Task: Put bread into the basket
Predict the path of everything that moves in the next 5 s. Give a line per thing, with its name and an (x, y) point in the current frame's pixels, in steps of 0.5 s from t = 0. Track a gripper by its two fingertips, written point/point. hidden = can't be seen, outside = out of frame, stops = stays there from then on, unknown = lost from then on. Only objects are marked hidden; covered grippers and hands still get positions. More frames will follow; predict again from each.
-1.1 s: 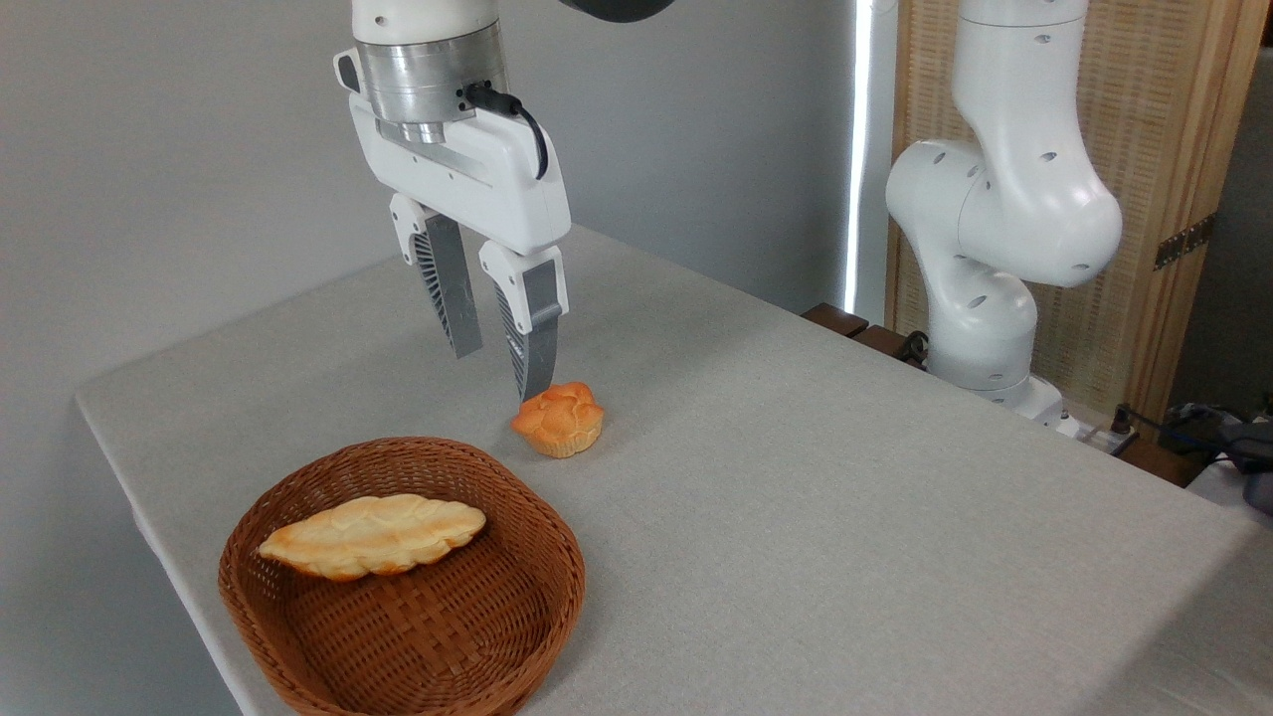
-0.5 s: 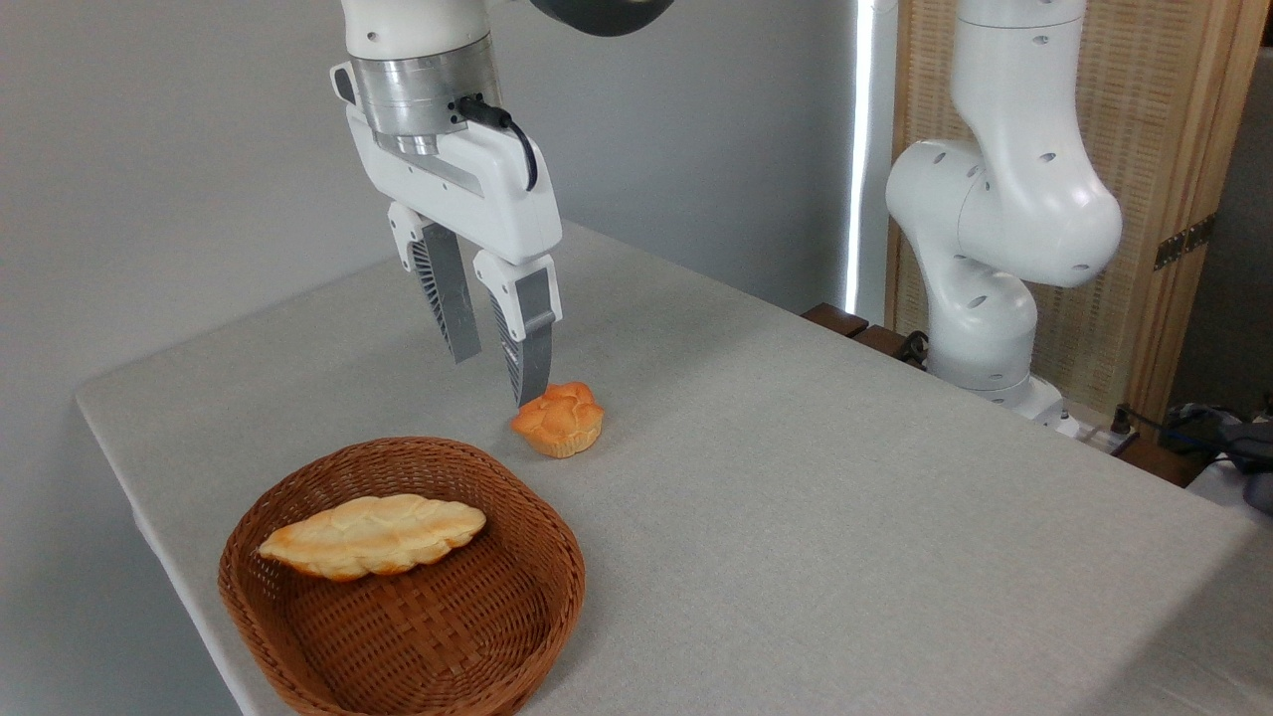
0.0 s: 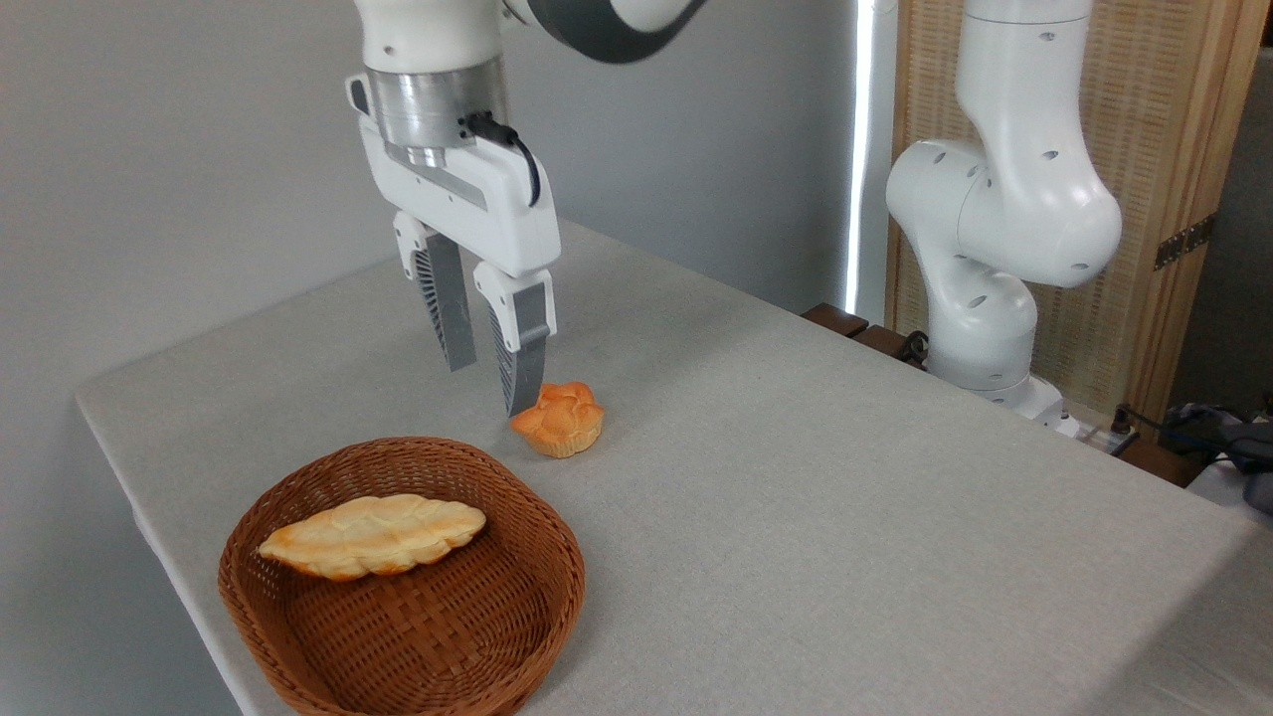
round orange bread bun: (561, 420) (561, 420) (561, 420) (558, 414) (556, 411) (559, 416) (555, 412) (534, 393) (512, 373) (479, 385) (413, 514)
white gripper with gray fingers: (463, 366)/(523, 412) (502, 370)/(549, 416) (541, 374)/(575, 420) (547, 385)/(579, 430) (551, 395)/(582, 436) (553, 403)/(576, 432) (551, 402)/(571, 427) (529, 381)/(549, 407) (507, 361)/(527, 386) (473, 370)/(495, 397) (404, 490)/(436, 522)

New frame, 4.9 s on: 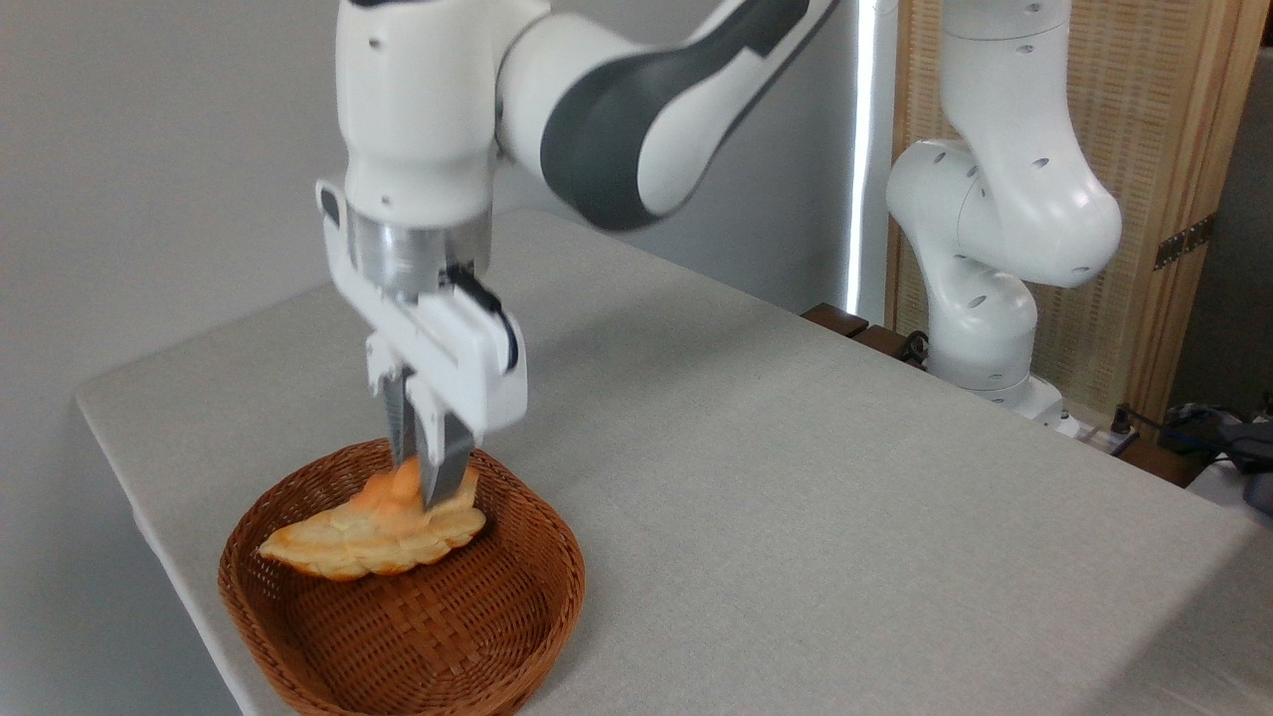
round orange bread bun: (416, 495) (404, 587) (410, 598) (416, 609) (418, 614) stops
white gripper with gray fingers: (406, 471)/(438, 503) (398, 563)/(432, 595) (403, 573)/(441, 610) (408, 583)/(449, 624) (400, 569)/(450, 624) (392, 556)/(451, 623) (433, 445)/(495, 506) (472, 340)/(536, 391) (458, 352)/(522, 399) stops

